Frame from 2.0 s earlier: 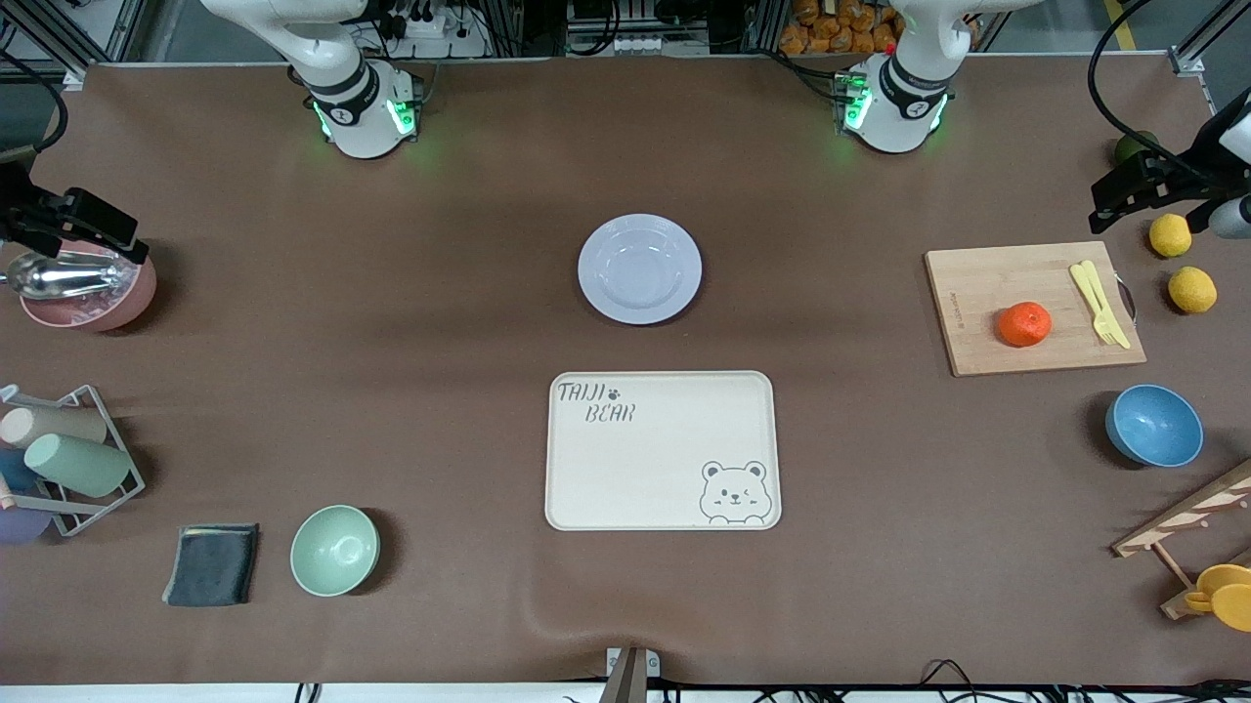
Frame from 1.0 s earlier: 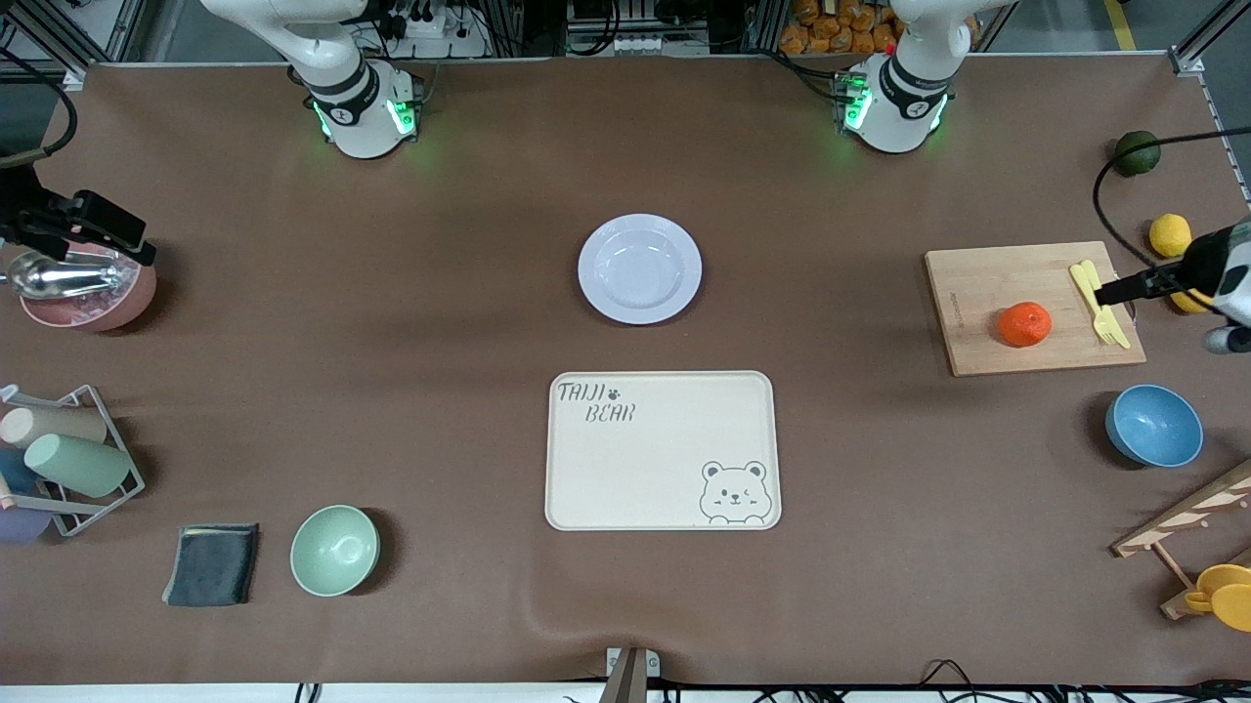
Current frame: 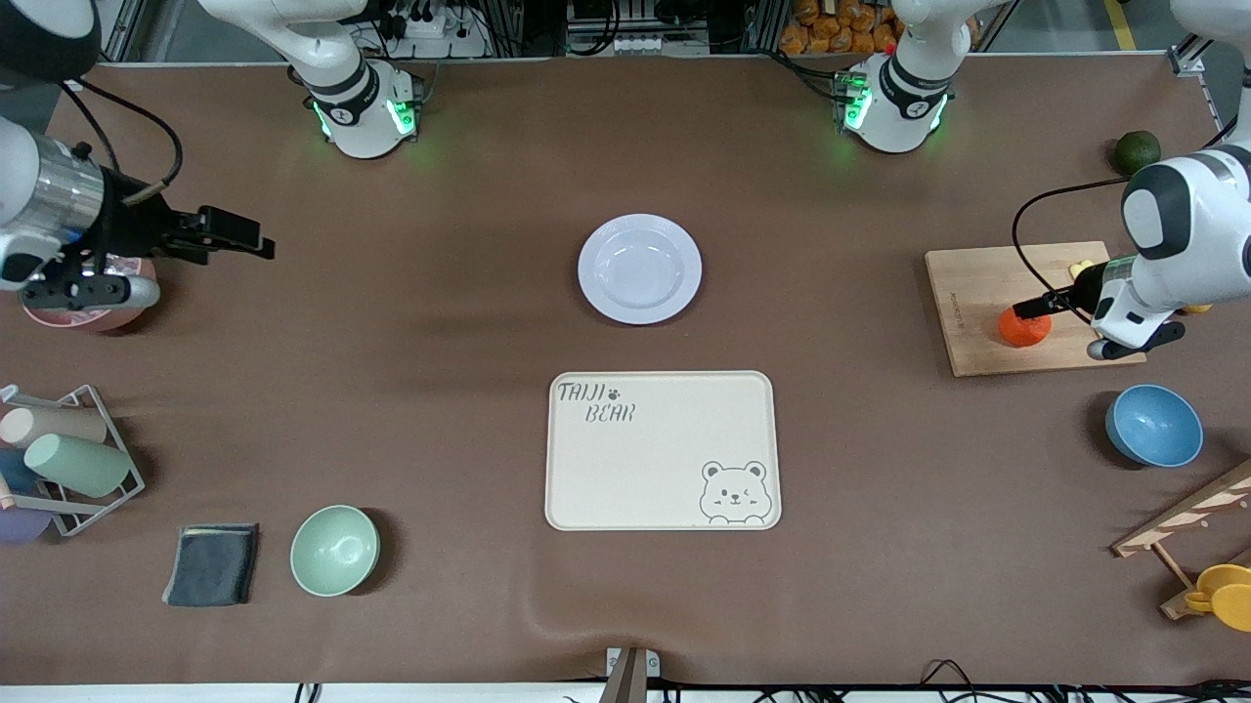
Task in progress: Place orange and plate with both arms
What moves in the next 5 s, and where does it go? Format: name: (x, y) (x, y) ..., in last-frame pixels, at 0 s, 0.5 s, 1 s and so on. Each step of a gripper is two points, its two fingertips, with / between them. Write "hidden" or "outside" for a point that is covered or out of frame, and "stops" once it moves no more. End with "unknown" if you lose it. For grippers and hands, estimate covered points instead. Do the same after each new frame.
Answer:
orange: (1024, 324) (1024, 324) (1026, 324) (1011, 322) (989, 320) hidden hidden hidden (633, 269) stops
robot's left gripper: (1020, 311)/(1066, 296) (1016, 317)/(1064, 303) (1007, 323)/(1054, 310) (1010, 327)/(1044, 318) (897, 313)/(939, 306) (714, 274)/(753, 264) (629, 273)/(661, 258) (611, 274)/(650, 253) (635, 304)/(683, 275) (789, 321)/(841, 284) (913, 332)/(974, 297)
robot's right gripper: (212, 256)/(272, 251) (298, 269)/(337, 262) (346, 276)/(379, 273) (409, 296)/(432, 294) (451, 300)/(474, 298) (453, 300)/(477, 298) (453, 300)/(477, 299) (455, 301)/(478, 300) (492, 294)/(521, 290) (540, 275)/(570, 272) (574, 263)/(601, 259)

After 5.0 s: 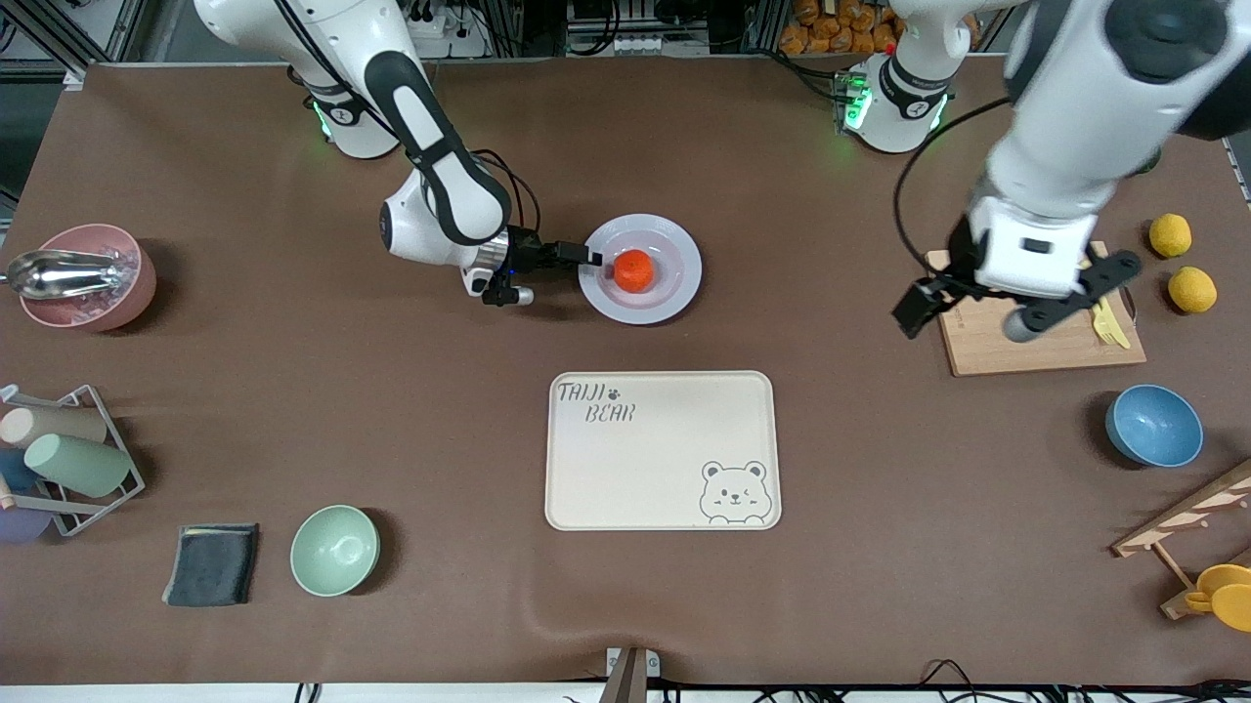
orange: (633, 269) (641, 271) (650, 290) (659, 334) (666, 418) (654, 453) (672, 429) (675, 420) (668, 422) stops
pale lavender plate: (639, 269) (649, 269) (655, 278) (665, 319) (674, 402) (662, 439) stops
robot's left gripper: (910, 331)/(971, 296) (1046, 300)/(1117, 278) (1067, 270)/(1146, 257) (1038, 254)/(1119, 244) (1068, 254)/(1149, 245) (1074, 254)/(1155, 244) (1071, 252)/(1152, 243) stops
robot's right gripper: (573, 263)/(601, 259) (600, 266)/(616, 264) (615, 272)/(617, 272) (622, 306)/(625, 306) (629, 393)/(631, 393) (616, 427)/(618, 427) (612, 417)/(632, 421) (560, 449)/(592, 446) (493, 478)/(538, 457) (389, 458)/(437, 427) (204, 381)/(258, 346)

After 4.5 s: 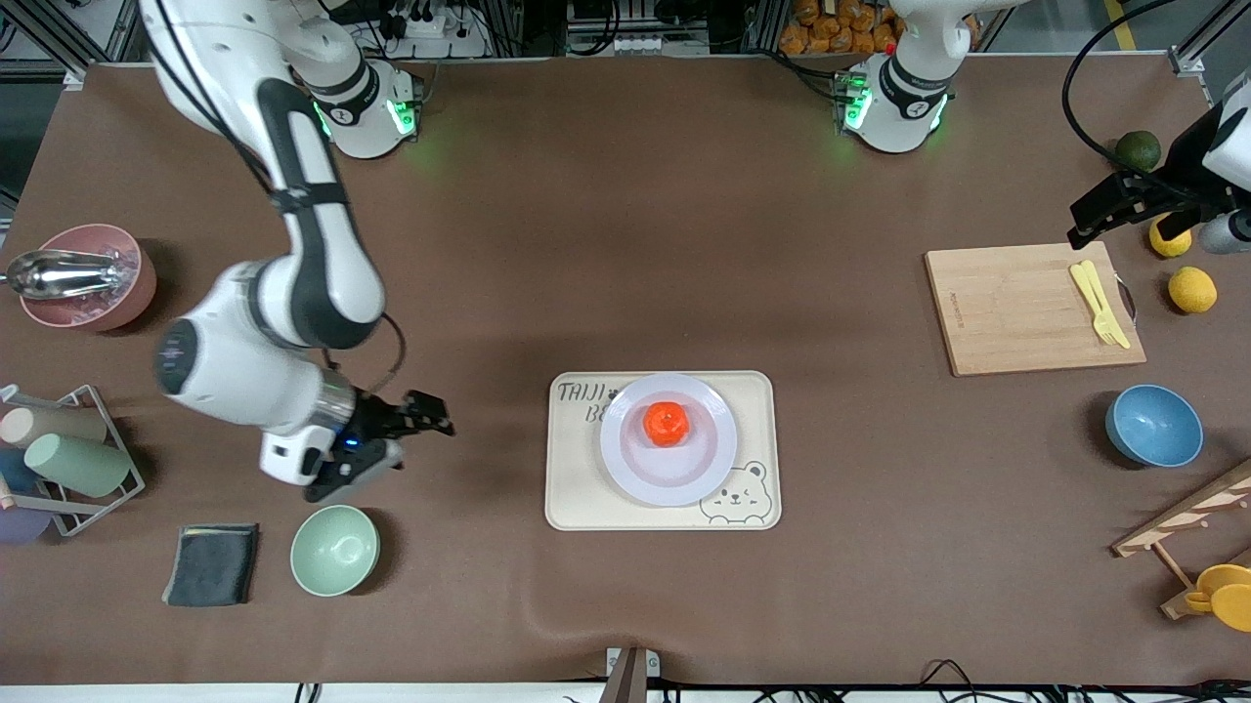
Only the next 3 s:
robot's right gripper: (399, 462)/(447, 431) (215, 386)/(269, 351) (97, 288)/(173, 273) (67, 268)/(145, 270) (60, 248)/(139, 251) (52, 248)/(133, 245) (34, 248)/(115, 246)

